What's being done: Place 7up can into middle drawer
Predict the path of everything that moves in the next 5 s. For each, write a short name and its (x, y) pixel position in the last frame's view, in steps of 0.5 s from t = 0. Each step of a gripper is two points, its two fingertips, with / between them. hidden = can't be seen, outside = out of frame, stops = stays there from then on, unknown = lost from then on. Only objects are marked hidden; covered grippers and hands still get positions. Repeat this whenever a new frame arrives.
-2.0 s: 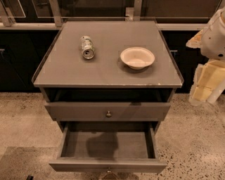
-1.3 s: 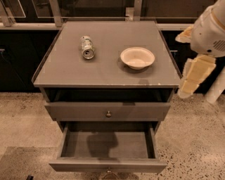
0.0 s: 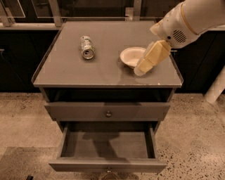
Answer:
robot gripper: (137, 73)/(151, 29) (117, 60)/(134, 22) (94, 50)/(116, 19) (95, 50)/(117, 20) (92, 50)/(114, 21) (86, 50)/(109, 23) (81, 50)/(104, 25) (77, 52)/(98, 28) (74, 52)/(95, 30) (74, 52)/(94, 31) (74, 54)/(93, 33)

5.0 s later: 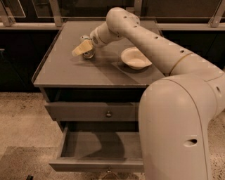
silver 7up can: (87, 47) (86, 45) (85, 44) (83, 44) (82, 43) (87, 37) (98, 40) (98, 44) (98, 48) (97, 49) (96, 39)
robot gripper: (74, 54)/(93, 33) (77, 53)/(90, 37) (81, 51)/(87, 41) (82, 51)/(85, 42) (82, 51)/(84, 43) (89, 44)/(90, 35) (101, 45)/(102, 36) (102, 50)/(102, 40) (101, 53)/(101, 43) (99, 53)/(100, 44) (97, 44)/(99, 34)

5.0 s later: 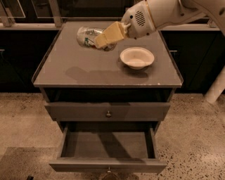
silver 7up can: (96, 39) (96, 44) (98, 54) (101, 71) (105, 94) (105, 112) (104, 120) (107, 123) (109, 128) (111, 133) (113, 139)
robot gripper: (97, 44)/(99, 34) (97, 48)/(100, 39) (98, 59)/(101, 49) (101, 75)/(104, 66) (105, 99)/(108, 90) (104, 117)/(107, 108) (103, 124)/(107, 115) (106, 127)/(110, 119) (108, 130)/(112, 124) (110, 134)/(114, 129) (111, 139)/(115, 134)

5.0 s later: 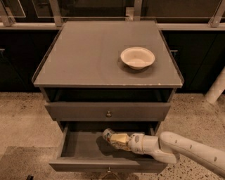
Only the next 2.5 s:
silver 7up can: (113, 139) (114, 140) (115, 141) (116, 142) (115, 141) (115, 141)

